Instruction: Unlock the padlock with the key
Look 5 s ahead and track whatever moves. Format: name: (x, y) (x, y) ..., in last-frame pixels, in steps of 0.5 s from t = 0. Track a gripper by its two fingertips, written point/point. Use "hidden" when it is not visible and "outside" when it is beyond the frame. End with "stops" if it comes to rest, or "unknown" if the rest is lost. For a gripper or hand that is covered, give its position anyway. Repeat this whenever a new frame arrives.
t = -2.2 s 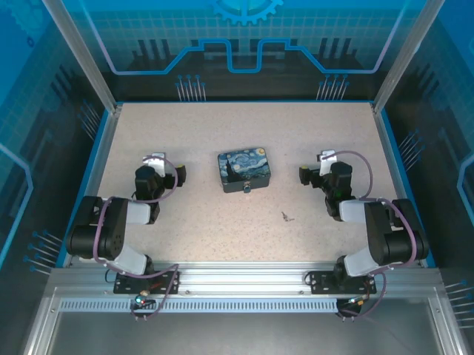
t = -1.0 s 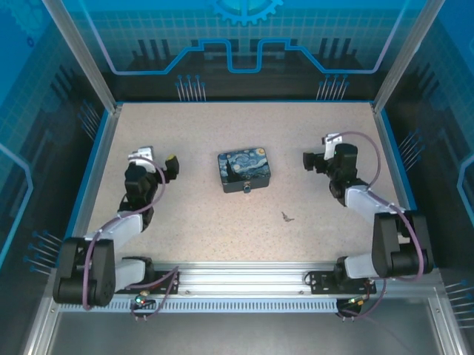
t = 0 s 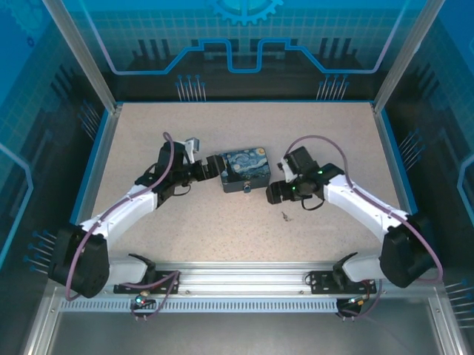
small metal keys on a ring: (287, 217) (287, 217) hidden hidden hidden hidden (256, 167) (254, 165) (254, 161) (256, 158) (258, 155)
robot's left gripper: (204, 169)/(223, 164) (203, 169)/(222, 163) (202, 171)/(221, 165) (201, 171)/(221, 166) (201, 171)/(221, 166) (209, 160)/(227, 156) (241, 148)/(247, 149) (254, 155)/(258, 157) (255, 156)/(257, 157) (255, 156)/(256, 156) (256, 150)/(256, 150)
robot's right gripper: (271, 197)/(291, 194) (276, 217)/(289, 212) (280, 221)/(289, 218) (282, 221)/(286, 220) (285, 218)/(286, 217) (276, 198)/(276, 198) (261, 171)/(261, 171) (257, 166)/(257, 166) (258, 162)/(258, 162) (258, 162)/(259, 161) (272, 159)/(277, 155)

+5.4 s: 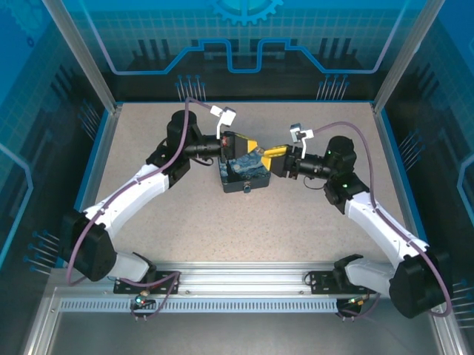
small metal keys on a ring: (260, 152) (256, 149) (255, 149) (255, 149) (255, 149) (256, 147) (273, 158) (301, 171) (312, 173) stops
robot's left gripper: (256, 145)/(256, 145) (256, 146)/(256, 146) (256, 146)/(256, 146) (256, 145)/(256, 145) (256, 145)/(256, 146) (251, 142)/(256, 148) (231, 157)/(245, 162) (233, 196)/(253, 198) (239, 198)/(258, 198) (242, 192)/(257, 191) (239, 191)/(253, 190)
robot's right gripper: (263, 159)/(265, 154) (257, 154)/(258, 150) (257, 152)/(257, 151) (257, 151)/(257, 151) (257, 150)/(257, 150) (259, 151)/(259, 151) (275, 162)/(275, 162) (303, 177)/(303, 177) (315, 178)/(315, 178) stops

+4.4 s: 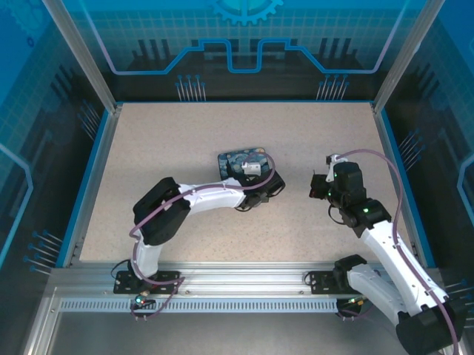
small metal keys on a ring: (314, 174) (311, 172) (309, 171) (308, 171) (307, 170) (303, 174) (296, 183) (289, 190) (287, 188) (287, 187) (276, 172)
blue Starry Night tin box: (244, 169) (244, 168) (244, 167) (244, 165) (243, 164) (244, 163) (245, 164) (243, 162) (241, 157) stops
robot's left gripper: (243, 191)/(259, 191) (239, 191)/(253, 190) (242, 186)/(254, 184) (240, 186)/(252, 185) (243, 185)/(248, 184) (244, 185)/(250, 185) (245, 181)/(252, 179) (236, 180)/(247, 178) (230, 187)/(246, 184) (237, 180)/(251, 178) (236, 180)/(251, 177)
robot's right gripper: (315, 178)/(315, 178) (312, 177)/(312, 177) (311, 175)/(311, 175) (310, 175)/(310, 175) (309, 174)/(309, 174) (304, 179)/(304, 179) (294, 189)/(294, 189) (291, 191)/(291, 191) (289, 189)/(289, 189) stops

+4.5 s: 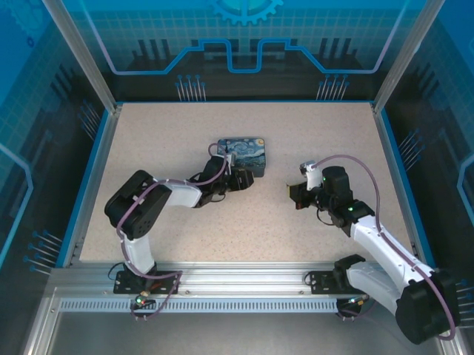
small metal keys on a ring: (287, 187) (276, 172) (265, 156) (255, 145) (255, 146) (254, 148) (254, 148) (254, 148) (253, 148) (253, 149) (255, 152)
robot's left gripper: (237, 180)/(251, 178) (236, 180)/(251, 177) (236, 178)/(251, 176) (236, 178)/(251, 176) (236, 178)/(251, 176) (239, 176)/(253, 175) (244, 176)/(255, 175) stops
robot's right gripper: (289, 188)/(289, 188) (288, 188)/(288, 188) (269, 158)/(269, 158) (254, 148)/(254, 148) (254, 151)/(254, 151) (255, 152)/(255, 152) stops

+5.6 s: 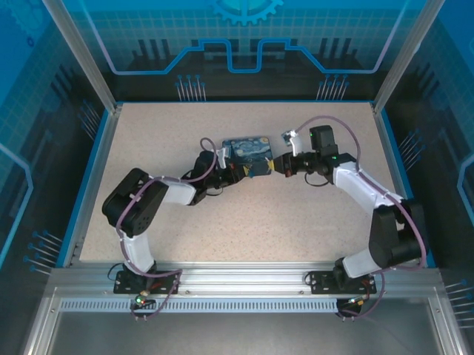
small metal keys on a ring: (267, 161) (263, 167) (259, 173) (256, 179) (255, 179) (255, 177) (254, 177) (252, 177) (250, 178) (249, 180) (254, 177)
robot's left gripper: (246, 172)/(246, 172) (243, 166)/(243, 166) (243, 168)/(244, 168) (244, 168)/(244, 168) (244, 168)/(244, 168) (244, 168)/(244, 168) (244, 167)/(244, 167) (243, 167)/(244, 166) (243, 167)/(244, 166) (241, 170)/(244, 168) (234, 182)/(241, 178)
robot's right gripper: (270, 165)/(270, 165) (266, 189)/(266, 189) (260, 184)/(260, 184) (258, 180)/(258, 180) (258, 180)/(258, 180) (257, 179)/(257, 179) (257, 177)/(257, 177) (255, 177)/(255, 177) (252, 179)/(252, 179) (252, 181)/(252, 181) (251, 185)/(251, 185)

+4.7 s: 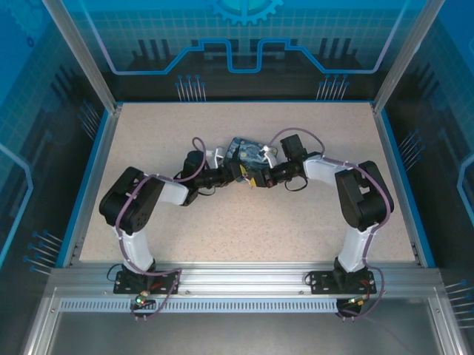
small metal keys on a ring: (248, 181) (257, 175) (264, 167) (260, 156) stops
robot's left gripper: (240, 174)/(244, 171) (230, 179)/(239, 176) (233, 180)/(246, 179) (237, 179)/(250, 177) (239, 179)/(253, 176) (241, 179)/(256, 178) (246, 182)/(265, 184) (240, 178)/(259, 176) (243, 178)/(258, 176) (242, 179)/(258, 177) (239, 180)/(256, 178)
robot's right gripper: (251, 184)/(251, 184) (254, 186)/(254, 186) (267, 166)/(267, 166) (261, 158)/(261, 158) stops

